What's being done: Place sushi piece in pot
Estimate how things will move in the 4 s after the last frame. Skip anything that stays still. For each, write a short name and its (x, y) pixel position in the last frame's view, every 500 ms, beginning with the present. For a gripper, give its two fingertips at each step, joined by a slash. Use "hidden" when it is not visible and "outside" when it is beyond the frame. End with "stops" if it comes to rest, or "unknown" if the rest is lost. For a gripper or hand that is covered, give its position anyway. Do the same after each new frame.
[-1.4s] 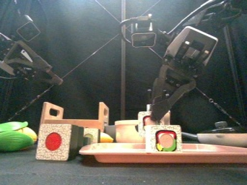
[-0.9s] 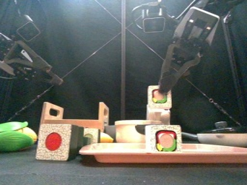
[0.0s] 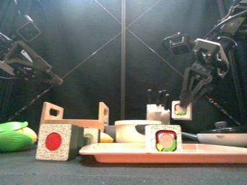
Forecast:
sushi piece with multicolored filling: (181, 110) (182, 115) (182, 120) (182, 131) (179, 137) (181, 139) (180, 139) (164, 108) (144, 112)
right gripper: (183, 107)/(180, 108) (183, 112)/(180, 113) (183, 117)/(180, 117) (182, 127)/(181, 127) (179, 134)/(182, 133) (180, 136)/(184, 135) (179, 136)/(185, 135) (164, 106)/(170, 106) (143, 110)/(151, 111)

